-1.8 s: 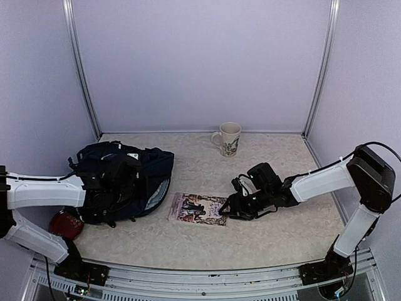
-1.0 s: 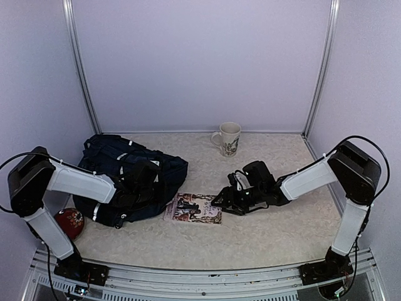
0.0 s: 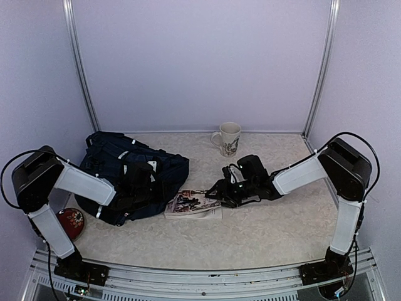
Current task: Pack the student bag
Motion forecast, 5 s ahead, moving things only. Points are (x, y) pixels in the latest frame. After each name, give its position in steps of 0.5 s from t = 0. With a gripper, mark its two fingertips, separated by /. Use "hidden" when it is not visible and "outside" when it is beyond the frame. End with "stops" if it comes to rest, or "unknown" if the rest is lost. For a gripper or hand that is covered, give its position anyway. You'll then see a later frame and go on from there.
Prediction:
navy blue backpack: (128, 179) (129, 179) (136, 176) (148, 178) (158, 179) (167, 178) (180, 175) (179, 170) (178, 168) (175, 167) (179, 166)
pink illustrated paperback book: (194, 204) (198, 203) (210, 180) (213, 175) (200, 182) (192, 184) (189, 177) (185, 175) (184, 176) (177, 174) (181, 176)
thick white book: hidden hidden (143, 187) (155, 194) (164, 196) (172, 197) (182, 194) (182, 190) (182, 189) (175, 188) (180, 190)
robot's left gripper: (167, 189)/(170, 189) (166, 188)/(168, 188) (154, 159)/(156, 160) (156, 152)/(160, 154) (157, 145)/(160, 146) (164, 141)/(167, 142) (183, 142)/(186, 143) (175, 127)/(178, 128) (175, 126)/(178, 127) (172, 123)/(175, 124) (169, 118)/(172, 119)
robot's right gripper: (206, 195)/(214, 201) (217, 201)/(217, 201) (225, 175)/(225, 175) (230, 168)/(230, 168) (220, 180)/(220, 180) (214, 175)/(214, 176) (204, 163)/(206, 165) (200, 156)/(211, 164) (217, 163)/(223, 163) (191, 184)/(196, 183) (245, 137)/(256, 135)

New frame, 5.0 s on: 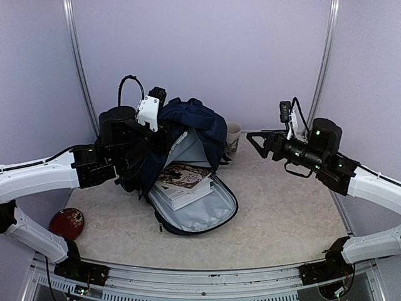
navy blue backpack: (180, 166) (182, 166) (184, 167) (181, 166) (180, 158) (177, 144) (182, 131) (195, 137) (194, 155) (165, 199) (161, 209)
pink illustrated paperback book: (181, 176) (184, 178) (187, 179) (183, 179) (182, 171) (174, 151) hidden hidden hidden hidden hidden
thick white book: (180, 190) (183, 191) (186, 192) (181, 191) (180, 184) (175, 163) (178, 143) hidden hidden (168, 203) hidden
robot's left gripper: (169, 118)/(173, 119) (174, 116)/(178, 118) (176, 117)/(180, 119) (174, 115)/(177, 116) (170, 104)/(173, 105) (161, 101)/(164, 101) (139, 98)/(143, 98) (171, 137)/(186, 155) (135, 114)/(152, 124) (107, 138)/(128, 131) (112, 179)/(133, 172)
robot's right gripper: (246, 137)/(259, 135) (232, 180)/(243, 186) (223, 194)/(233, 199) (219, 198)/(225, 203) (218, 199)/(228, 206) (218, 186)/(220, 186) (222, 119)/(224, 118) (224, 112)/(225, 110) (217, 115)/(218, 113) (181, 188)/(179, 171) (199, 210)/(196, 181)

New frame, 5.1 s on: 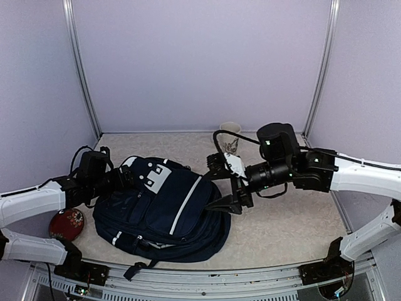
navy blue backpack: (161, 210) (162, 210) (171, 210) (180, 211) (181, 210) (181, 199) (182, 200) (181, 200) (181, 200) (180, 199) (177, 196)
robot's left gripper: (112, 180)/(133, 173) (113, 185)/(133, 177) (121, 189)/(137, 181) (124, 187)/(139, 180) (120, 191)/(135, 182) (128, 198)/(146, 194) (127, 185)/(153, 189) (152, 206)/(172, 224) (159, 211)/(173, 237) (165, 215)/(171, 226) (167, 216)/(168, 217)
robot's right gripper: (206, 207)/(204, 179) (221, 216)/(232, 209) (222, 184)/(227, 184) (229, 162)/(236, 162) (230, 210)/(233, 210) (220, 169)/(224, 168) (231, 166)/(241, 163) (202, 222)/(210, 217) (199, 223)/(208, 217) (204, 221)/(210, 217) (203, 218)/(208, 215)

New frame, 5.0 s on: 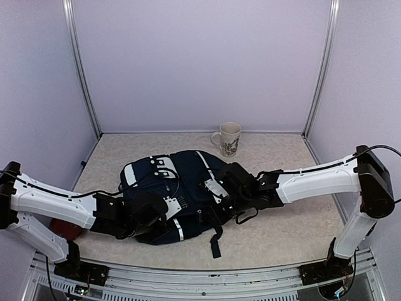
robot's right gripper: (203, 218)/(208, 215) (201, 213)/(205, 210) (198, 214)/(202, 212) (200, 214)/(200, 214) (199, 216)/(202, 215) (205, 215)/(205, 215) (231, 205)/(231, 205) (203, 216)/(211, 213) (205, 212)/(205, 212) (213, 210)/(214, 210) (241, 198)/(241, 197)

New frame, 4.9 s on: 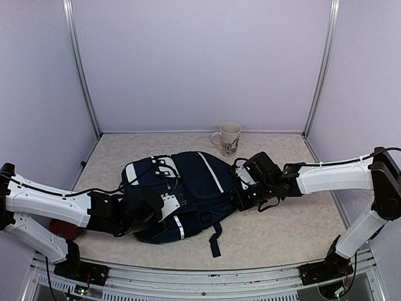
navy blue backpack: (179, 197) (184, 200) (183, 189) (178, 186) (153, 187) (152, 186) (151, 186) (154, 187) (161, 191) (166, 192) (165, 184)
robot's left gripper: (168, 214)/(169, 215) (171, 219)/(172, 220) (141, 182)/(162, 196) (120, 189)/(142, 186) (165, 179)/(176, 192) (173, 216)/(174, 219) (170, 211)/(173, 220) (172, 212)/(172, 212) (174, 221)/(175, 222) (174, 223)/(175, 227) (118, 163)/(139, 168)
robot's right gripper: (234, 203)/(234, 203) (249, 188)/(250, 188) (244, 191)/(245, 191) (231, 198)/(231, 198) (179, 218)/(179, 218) (183, 218)/(183, 218) (183, 218)/(183, 218) (190, 213)/(190, 213) (221, 197)/(221, 197) (223, 189)/(223, 189) (207, 198)/(208, 198)

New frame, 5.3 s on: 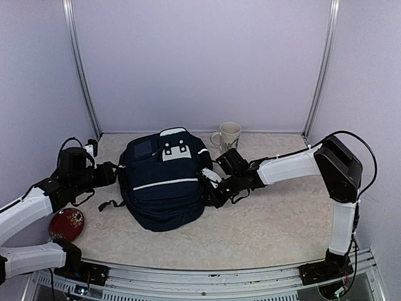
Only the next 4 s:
navy blue backpack: (165, 179) (162, 180) (162, 180) (162, 180) (162, 182) (165, 187) (172, 193) (173, 195) (173, 199)
robot's left gripper: (104, 171)/(118, 168) (166, 205)/(171, 216) (159, 195)/(165, 209) (166, 204)/(170, 216) (169, 204)/(169, 207) (171, 207)/(171, 208) (172, 215)/(172, 216) (173, 223)/(173, 225) (162, 159)/(180, 183)
robot's right gripper: (202, 203)/(202, 203) (180, 210)/(180, 210) (180, 211)/(180, 211) (181, 212)/(181, 212) (181, 211)/(182, 211) (204, 189)/(204, 188) (213, 180)/(213, 180) (218, 180)/(224, 176) (230, 158)/(240, 153)

